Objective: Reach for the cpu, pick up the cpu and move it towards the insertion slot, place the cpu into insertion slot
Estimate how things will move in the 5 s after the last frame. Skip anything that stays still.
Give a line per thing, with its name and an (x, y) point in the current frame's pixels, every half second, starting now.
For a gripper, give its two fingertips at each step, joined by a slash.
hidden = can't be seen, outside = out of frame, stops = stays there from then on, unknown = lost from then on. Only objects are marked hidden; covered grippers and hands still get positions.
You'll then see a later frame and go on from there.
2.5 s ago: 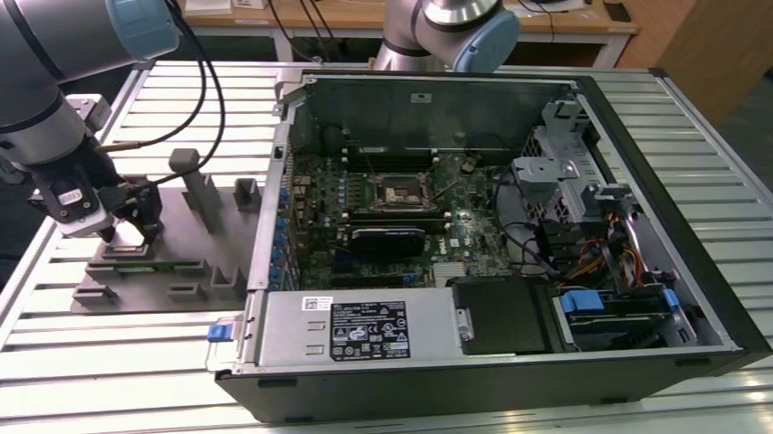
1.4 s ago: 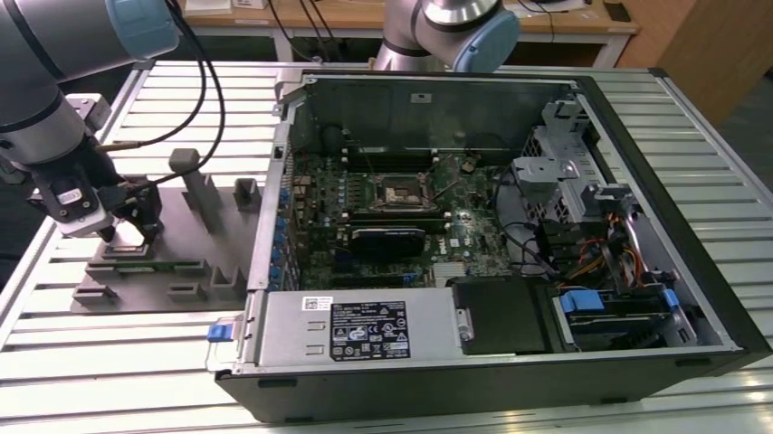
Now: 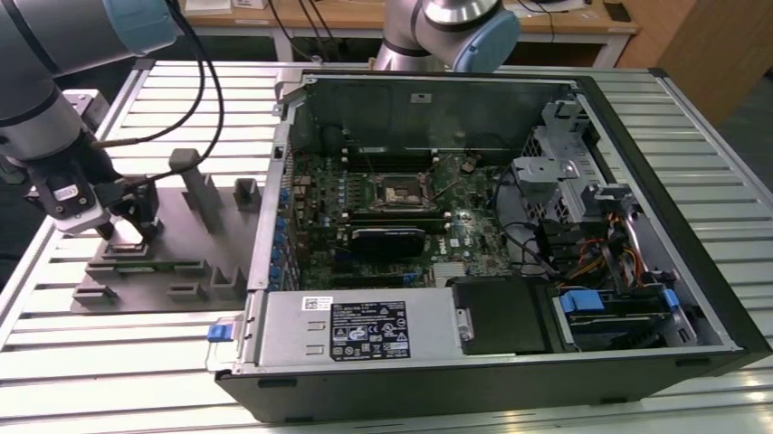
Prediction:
silver square CPU: (126, 234) (122, 229) (117, 223) (113, 218) (109, 213) (104, 206) (97, 198) (91, 190) (84, 182) (78, 174) (70, 165)
gripper: (149, 233)/(116, 234) (147, 230)/(113, 231) (144, 225)/(110, 226) (140, 220)/(106, 221) (135, 214)/(100, 215) (131, 207)/(95, 208) (126, 200)/(89, 201) (120, 192)/(83, 193) (114, 184)/(76, 185) (108, 175)/(69, 176) (102, 165)/(61, 166)

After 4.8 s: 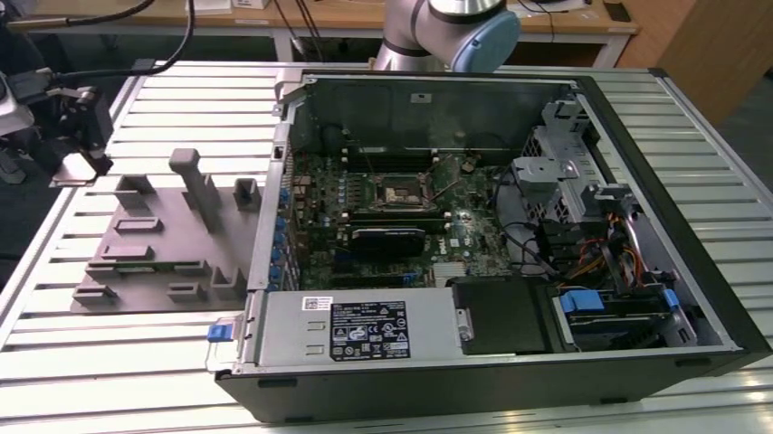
silver square CPU: (74, 170) (66, 159) (58, 150) (50, 141) (46, 134) (43, 129) (39, 123) (36, 118) (41, 116) (51, 116) (65, 116)
gripper: (105, 169)/(64, 170) (98, 160)/(57, 161) (92, 151)/(50, 152) (85, 141)/(42, 142) (78, 131)/(34, 132) (72, 121)/(27, 122) (68, 116)/(23, 117) (69, 116)/(23, 117) (76, 116)/(31, 117) (87, 116)/(41, 117) (98, 116)/(53, 117)

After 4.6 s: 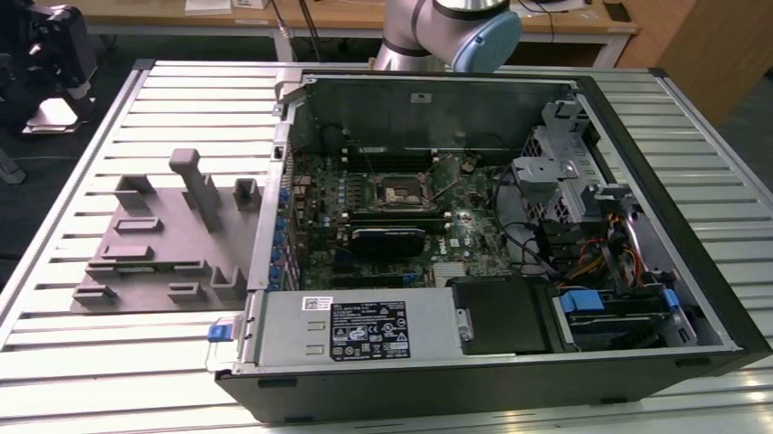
silver square CPU: (53, 116) (67, 116) (82, 116) (95, 116) (108, 116) (121, 115) (135, 115) (148, 115) (162, 115) (175, 115) (187, 115)
gripper: (89, 116)/(43, 117) (100, 116)/(55, 117) (114, 116)/(68, 117) (127, 116)/(82, 117) (139, 116)/(94, 117) (151, 116)/(106, 117) (166, 116)/(122, 117) (179, 116)/(134, 117) (191, 116)/(146, 117) (203, 116)/(159, 117) (215, 116)/(171, 117)

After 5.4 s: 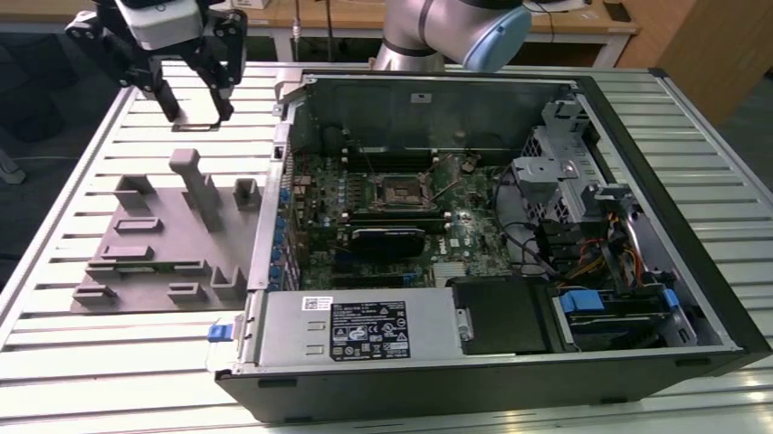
silver square CPU: (197, 115) (208, 115) (219, 115) (228, 115) (238, 115) (248, 115) (258, 115) (269, 115) (280, 115) (290, 115) (302, 115)
gripper: (224, 116)/(180, 117) (236, 116)/(192, 117) (246, 116)/(202, 117) (255, 116)/(211, 117) (264, 116)/(220, 117) (273, 116)/(230, 117) (284, 116)/(240, 117) (295, 116)/(251, 117) (305, 116)/(261, 117) (315, 116)/(272, 117) (325, 116)/(282, 117)

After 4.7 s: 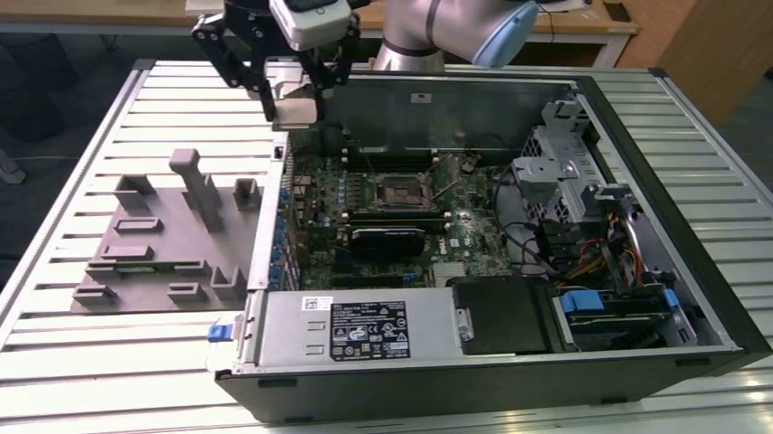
silver square CPU: (295, 115) (307, 115) (319, 115) (332, 115) (344, 115) (354, 115) (363, 116) (372, 118) (378, 124) (383, 130) (386, 134)
gripper: (319, 116)/(276, 117) (330, 116)/(287, 117) (342, 116)/(299, 117) (354, 116)/(312, 117) (367, 116)/(324, 117) (376, 116)/(334, 117) (386, 116)/(344, 117) (393, 119)/(352, 120) (400, 126)/(358, 126) (404, 132)/(364, 132) (407, 137)/(368, 137)

